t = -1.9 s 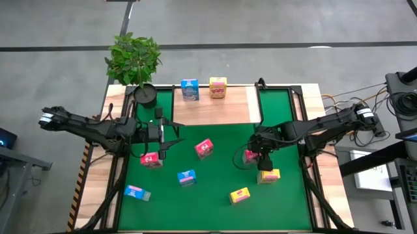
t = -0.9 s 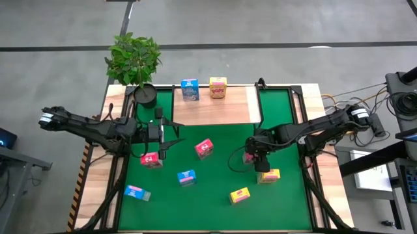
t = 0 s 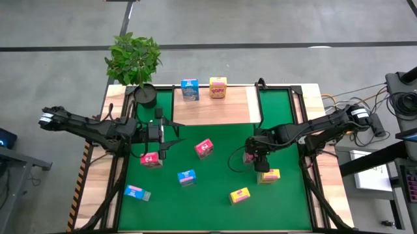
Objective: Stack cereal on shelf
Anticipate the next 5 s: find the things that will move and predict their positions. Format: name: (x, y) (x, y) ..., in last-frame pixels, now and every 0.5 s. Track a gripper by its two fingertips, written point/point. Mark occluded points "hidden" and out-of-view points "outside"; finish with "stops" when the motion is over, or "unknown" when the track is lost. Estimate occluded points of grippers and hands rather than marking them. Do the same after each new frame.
pink cereal box: (251, 157) (251, 157) (251, 157) (251, 157) (246, 152) (240, 145) (239, 115) (242, 92) (245, 85) (242, 86) (241, 86)
robot's right gripper: (252, 160)/(251, 151) (251, 160)/(251, 151) (251, 160)/(251, 151) (251, 160)/(251, 152) (250, 159)/(249, 152) (241, 149)/(241, 141) (239, 121)/(239, 113) (245, 89)/(246, 82) (243, 87)/(243, 80) stops

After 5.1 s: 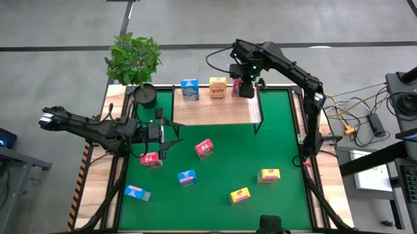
robot's right gripper: (240, 89)/(240, 82) (239, 88)/(239, 81) (240, 90)/(240, 81) (242, 89)/(242, 80) (243, 89)/(244, 80) (246, 85)/(247, 76) (239, 78)/(242, 70) (231, 73)/(231, 73) stops

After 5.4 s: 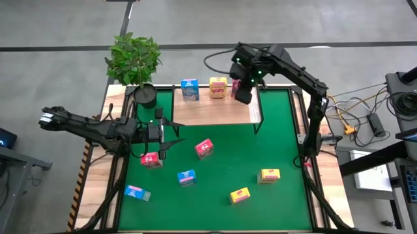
robot's right gripper: (238, 90)/(238, 89) (246, 86)/(246, 86) (240, 89)/(241, 89) (235, 86)/(236, 86) (232, 93)/(232, 93) (221, 133)/(221, 133) (236, 173)/(236, 173) (248, 181)/(248, 181) (236, 198)/(236, 188) (240, 204)/(239, 188) (241, 201)/(240, 191)

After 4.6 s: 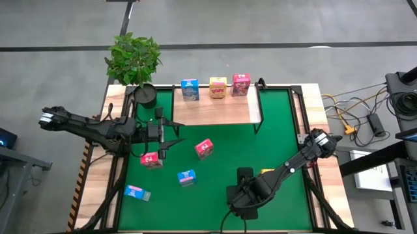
yellow cereal box: hidden hidden hidden (226, 160) (224, 109) (223, 98) (224, 99) stops
robot's right gripper: (241, 203)/(240, 188) (241, 200)/(240, 191) (239, 197)/(238, 190) (229, 158)/(229, 152) (228, 106)/(229, 100) (227, 97)/(228, 91) (225, 100)/(226, 93) (224, 100)/(226, 91) (230, 106)/(231, 99) (230, 120)/(230, 120) (234, 121)/(234, 121)

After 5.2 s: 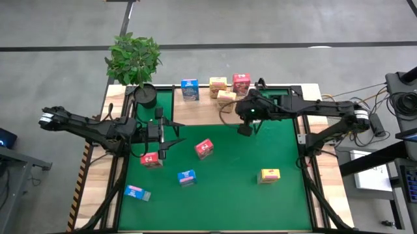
robot's right gripper: (236, 112)/(236, 112) (233, 107)/(233, 107) (231, 100)/(231, 100) (230, 97)/(230, 97) (228, 94)/(228, 94) (228, 93)/(228, 93) (228, 99)/(228, 99) (228, 135)/(228, 135) (216, 150)/(216, 150) (200, 149)/(200, 146) (202, 153)/(201, 142)

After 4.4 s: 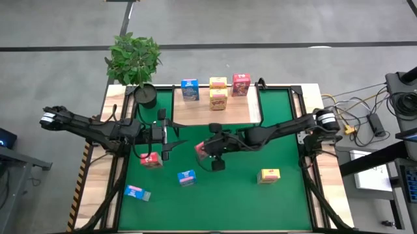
pink cereal box: (204, 149) (204, 149) (204, 149) (204, 150) (205, 152) (205, 152) (212, 153) (226, 134) (241, 113) (243, 104) (242, 101)
robot's right gripper: (201, 149)/(201, 148) (201, 152)/(201, 142) (203, 153)/(202, 140) (204, 154)/(203, 142) (205, 155)/(204, 146) (204, 154)/(204, 147) (210, 154)/(209, 148) (234, 134)/(234, 127) (242, 113)/(242, 107) (243, 102)/(243, 96) (240, 101)/(240, 95)

